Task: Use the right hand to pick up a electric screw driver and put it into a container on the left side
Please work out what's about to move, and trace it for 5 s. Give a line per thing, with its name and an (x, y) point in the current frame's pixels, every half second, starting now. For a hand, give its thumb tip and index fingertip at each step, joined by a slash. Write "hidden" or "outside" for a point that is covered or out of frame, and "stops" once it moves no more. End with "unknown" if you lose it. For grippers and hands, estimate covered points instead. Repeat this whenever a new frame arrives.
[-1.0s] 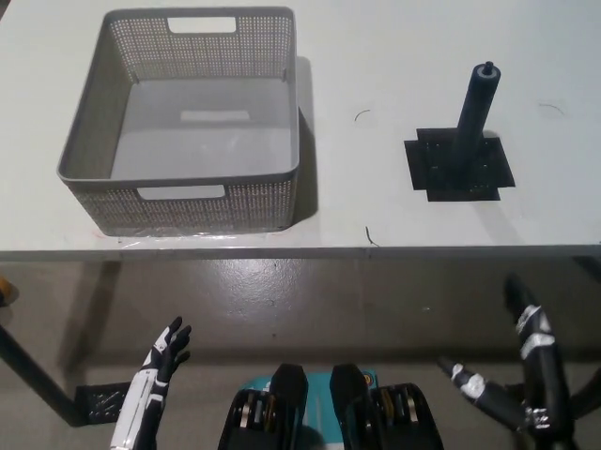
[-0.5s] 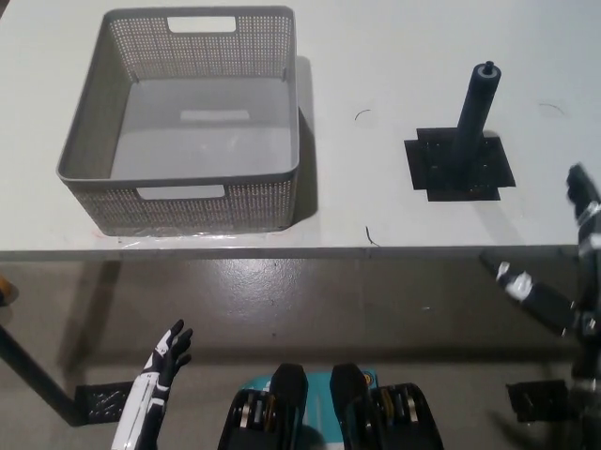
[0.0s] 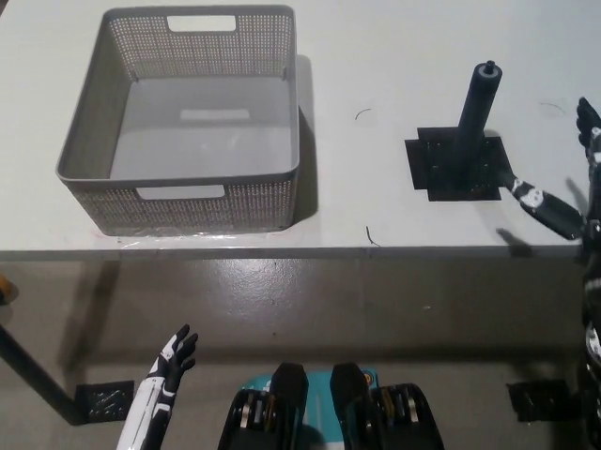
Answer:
black electric screwdriver: (475, 115) (475, 115) (475, 115) (475, 115) (474, 115) (461, 118) (463, 118) (461, 102) (422, 41) (341, 22) (222, 17)
left robot hand: (194, 346)/(187, 325) (201, 349)/(195, 328) (210, 354)/(203, 333) (212, 356)/(205, 335) (221, 366)/(215, 346) (224, 365)/(218, 344) (222, 365)/(216, 344) (218, 368)/(213, 346) (216, 375)/(210, 353) (216, 387)/(210, 366) (223, 393)/(217, 371)
right robot hand: (499, 175)/(582, 98) (489, 162)/(563, 97) (468, 170)/(533, 103) (455, 153)/(518, 88) (438, 118)/(494, 61) (436, 73)/(442, 46) (449, 65)/(440, 46) (451, 51)/(442, 38) (420, 0)/(412, 0) (336, 0)/(330, 0) (204, 0)/(203, 0)

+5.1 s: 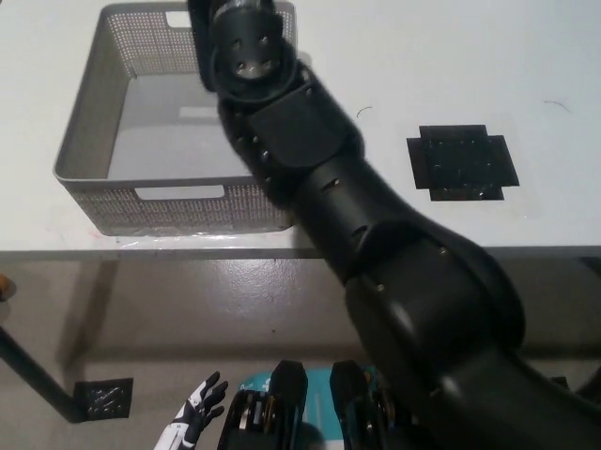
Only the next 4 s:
black electric screwdriver: (206, 16) (220, 82) (251, 104) (264, 110) (259, 125) (233, 133) (203, 134) (197, 135) (215, 137)
left robot hand: (224, 394)/(218, 372) (225, 394)/(220, 372) (231, 403)/(226, 382) (240, 406)/(233, 387) (243, 408)/(238, 389) (246, 407)/(241, 388) (247, 406)/(242, 387) (240, 405)/(236, 385) (213, 394)/(208, 373)
right robot hand: (187, 0)/(186, 0) (192, 4)/(190, 0) (238, 16)/(230, 0) (250, 26)/(265, 1) (220, 42)/(267, 4) (217, 64)/(275, 9) (325, 96)/(385, 26) (436, 217)/(500, 146) (463, 363)/(517, 301)

